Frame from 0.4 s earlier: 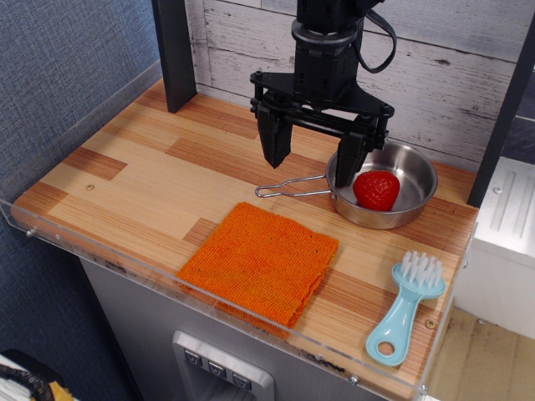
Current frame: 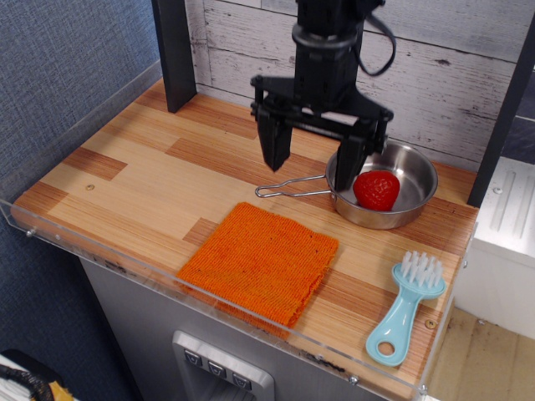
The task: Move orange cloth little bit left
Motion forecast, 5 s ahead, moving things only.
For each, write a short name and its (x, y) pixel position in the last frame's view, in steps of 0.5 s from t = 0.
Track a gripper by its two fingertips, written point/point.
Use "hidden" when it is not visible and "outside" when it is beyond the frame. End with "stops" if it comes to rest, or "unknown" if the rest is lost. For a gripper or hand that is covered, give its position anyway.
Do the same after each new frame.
orange cloth: (260, 266) (260, 266) (260, 266) (260, 266) (262, 266) (255, 264) (200, 239) (173, 225) stops
black gripper: (275, 170)/(340, 190) (257, 202)/(319, 225) (238, 235)/(298, 260) (225, 265)/(281, 292) (228, 268)/(282, 295) (222, 263)/(274, 289) (164, 231)/(213, 253) (126, 194)/(171, 213) (110, 154)/(156, 169) (127, 106)/(179, 113) (196, 110)/(249, 123)

